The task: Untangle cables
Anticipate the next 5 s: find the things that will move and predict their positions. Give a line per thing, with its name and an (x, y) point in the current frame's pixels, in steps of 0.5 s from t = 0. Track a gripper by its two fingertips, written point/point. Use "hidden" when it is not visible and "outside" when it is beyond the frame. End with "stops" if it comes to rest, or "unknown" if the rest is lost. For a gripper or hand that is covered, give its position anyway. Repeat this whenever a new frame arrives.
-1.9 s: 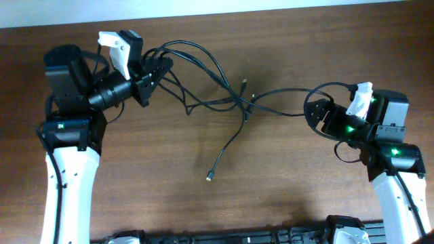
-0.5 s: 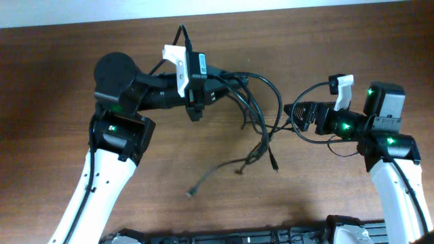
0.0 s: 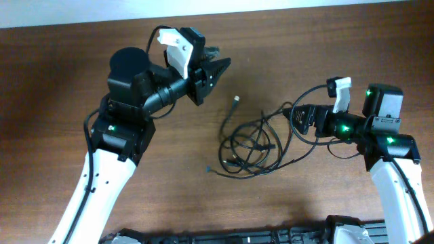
black cable with dark plug: (270, 146) (270, 146) (290, 142) (314, 138) (348, 139) (408, 151) (417, 176) (415, 179) (414, 181) stops
black cable with silver plug: (252, 149) (252, 146) (263, 144) (276, 142) (285, 141) stops
black USB cable: (244, 146) (234, 142) (245, 141) (259, 140) (269, 139) stops
robot's left gripper: (218, 51)/(229, 60) (182, 66)/(206, 73) (163, 69)/(200, 77) (155, 81)/(192, 87) (164, 85)/(200, 92) (164, 88)/(199, 96) stops
robot's right gripper: (285, 111)/(305, 111) (283, 123)/(304, 119) (292, 131)/(292, 131) (356, 47)/(356, 47) (362, 50)/(362, 50) outside outside outside outside outside (392, 89)/(428, 104)

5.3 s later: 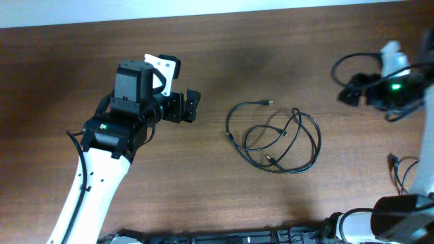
black cable with silver plug: (285, 141) (285, 141) (295, 135) (319, 120) (329, 109) (329, 100) (329, 95) (329, 94) (329, 94) (331, 93) (348, 100)
black USB cable: (269, 139) (269, 139) (282, 138) (314, 137) (321, 135) (312, 133) (309, 132) (309, 132) (309, 132) (304, 129) (285, 119)
robot's left gripper: (164, 88)/(199, 96) (164, 88)/(199, 96) (164, 89)/(199, 96) (164, 89)/(199, 96) (164, 89)/(199, 96) (164, 89)/(199, 96) (164, 89)/(199, 96) (211, 101)/(230, 126) (272, 104)/(267, 140) (285, 123)/(282, 133) (240, 108)/(240, 108)
robot's right gripper: (338, 98)/(371, 104) (275, 129)/(287, 130) (298, 101)/(298, 101) (328, 88)/(328, 88) (350, 44)/(350, 44) (349, 56)/(349, 56) (335, 61)/(335, 61) (336, 67)/(336, 67) (338, 71)/(338, 71) (342, 77)/(342, 77) (355, 73)/(355, 73)

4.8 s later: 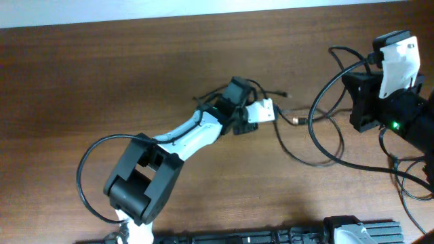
black cable with silver plug: (334, 92) (370, 112) (393, 117) (415, 132) (406, 108) (405, 102) (405, 106) stops
black USB cable: (295, 125) (271, 110) (270, 110) (270, 110) (270, 110) (270, 110) (270, 107) (271, 104) (271, 111) (277, 105) (283, 97)
robot's left gripper: (259, 116)/(259, 116) (234, 111)/(234, 111) (229, 117)/(231, 119) (231, 117)/(233, 120) (234, 119)/(236, 122) (236, 118)/(237, 120) (240, 120)/(240, 120) (243, 92)/(243, 92) (250, 107)/(250, 107) (255, 119)/(255, 119) (241, 91)/(254, 136)
robot's right gripper: (343, 76)/(343, 76) (379, 67)/(379, 67) outside outside outside outside (428, 71)/outside (327, 87)/(354, 62) (283, 111)/(288, 67) (281, 94)/(281, 93) (290, 65)/(290, 65)

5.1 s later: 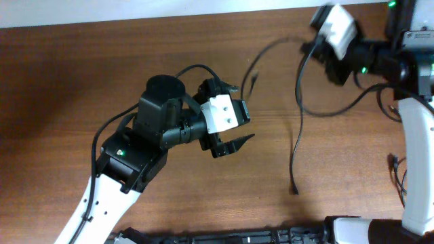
black USB cable: (285, 95) (348, 69) (378, 46) (378, 47) (396, 68) (393, 68) (390, 68) hidden hidden hidden hidden
robot's left gripper: (238, 89)/(252, 134) (227, 84)/(245, 125) stops
robot's right gripper: (305, 44)/(305, 44) outside outside outside (400, 34)/(402, 34) (354, 37)/(388, 36) (308, 71)/(347, 57) (300, 75)/(337, 60) (300, 75)/(337, 60) (283, 74)/(315, 59) (270, 95)/(298, 85)

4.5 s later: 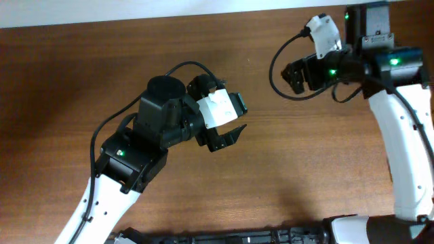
robot's left gripper: (226, 83)/(244, 124) (226, 83)/(244, 124) (226, 83)/(244, 124) (226, 83)/(244, 124) (226, 83)/(244, 124) (226, 83)/(244, 124) (216, 104)/(233, 143) (168, 137)/(197, 163) (140, 139)/(175, 148) (114, 145)/(150, 143) (113, 145)/(150, 143)
robot's right gripper: (283, 74)/(315, 59) (270, 95)/(298, 85) (274, 138)/(302, 123) (301, 133)/(335, 129) (303, 132)/(339, 129) stops

